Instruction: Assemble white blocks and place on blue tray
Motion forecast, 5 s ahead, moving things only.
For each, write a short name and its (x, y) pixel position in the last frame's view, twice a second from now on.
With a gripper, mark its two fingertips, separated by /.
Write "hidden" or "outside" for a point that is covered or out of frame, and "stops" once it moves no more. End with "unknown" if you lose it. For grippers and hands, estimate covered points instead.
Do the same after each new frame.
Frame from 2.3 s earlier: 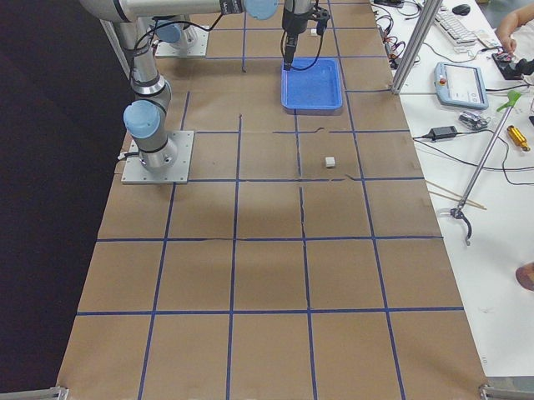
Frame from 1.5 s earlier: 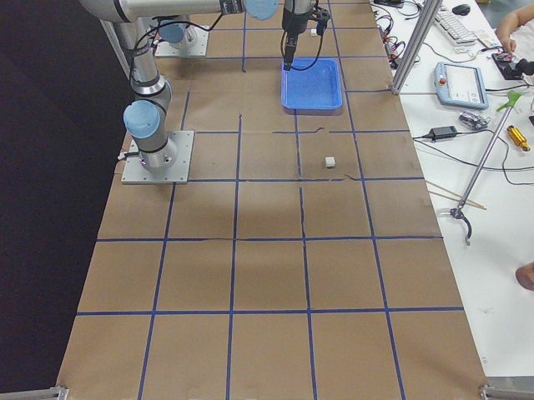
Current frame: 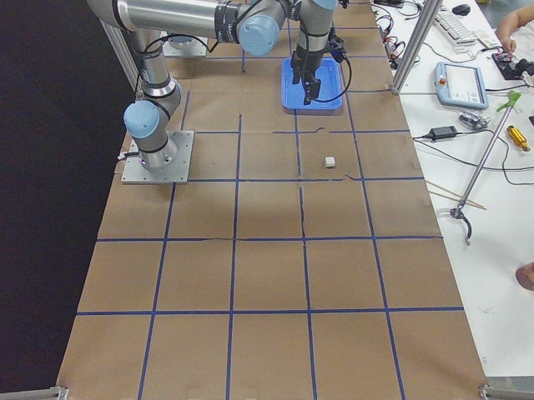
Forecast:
small white block: hidden hidden hidden hidden hidden (315, 27) (317, 34) (318, 41) (313, 55) (309, 70) (308, 77)
robot's left gripper: (324, 24)/(325, 34) (318, 29)/(318, 39) (317, 31)/(317, 38) (314, 27)/(313, 35) (312, 29)/(312, 34) (314, 26)/(314, 30) (320, 25)/(317, 29) (318, 40)/(313, 43) (314, 56)/(307, 57) (311, 70)/(304, 70) (311, 77)/(304, 77)
robot's right gripper: (296, 85)/(306, 104) (304, 103)/(329, 113) (310, 122)/(337, 122) (323, 137)/(347, 132) (329, 146)/(352, 142) (326, 154)/(349, 152) (322, 159)/(344, 157) (317, 161)/(338, 160) (316, 163)/(336, 162) (320, 164)/(332, 163) (323, 164)/(332, 163)

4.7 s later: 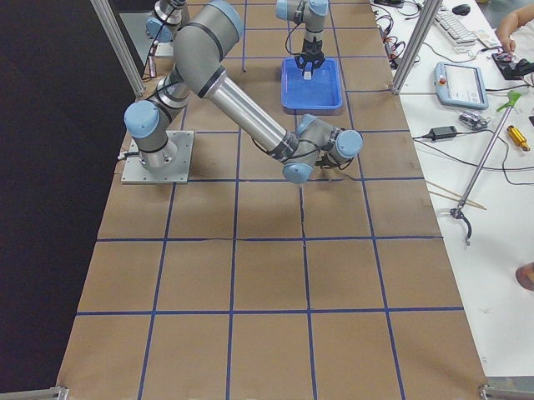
small white block: (330, 162) (331, 160) (330, 152) (328, 131) (325, 113) (321, 99) (316, 85) (314, 86) stops
robot's left gripper: (311, 74)/(304, 74) (310, 78)/(304, 78) (314, 77)/(300, 77) (320, 67)/(301, 68) (327, 35)/(307, 39) outside/(305, 7) outside outside outside outside outside
robot's right gripper: (321, 164)/(332, 163) (325, 163)/(333, 163) (330, 157)/(339, 157) (327, 136)/(335, 136) (319, 111)/(328, 111) (317, 95)/(325, 96) (312, 85)/(319, 86) (309, 85)/(316, 85) stops

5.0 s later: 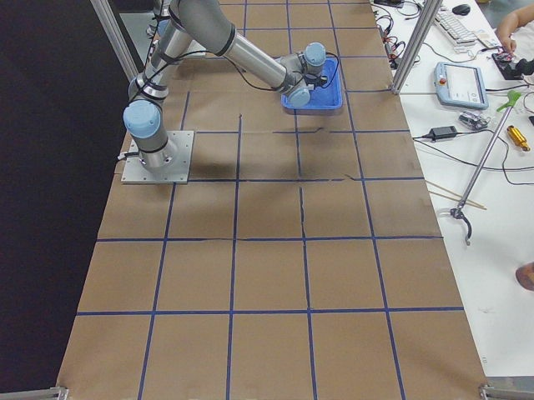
robot's right gripper: (307, 87)/(314, 88) (307, 87)/(314, 87) (306, 87)/(314, 87) (306, 87)/(314, 87) (305, 86)/(315, 87) (305, 86)/(315, 87) (300, 85)/(319, 86) (299, 82)/(318, 87) (303, 81)/(320, 92) (298, 74)/(306, 90) (292, 52)/(293, 67)

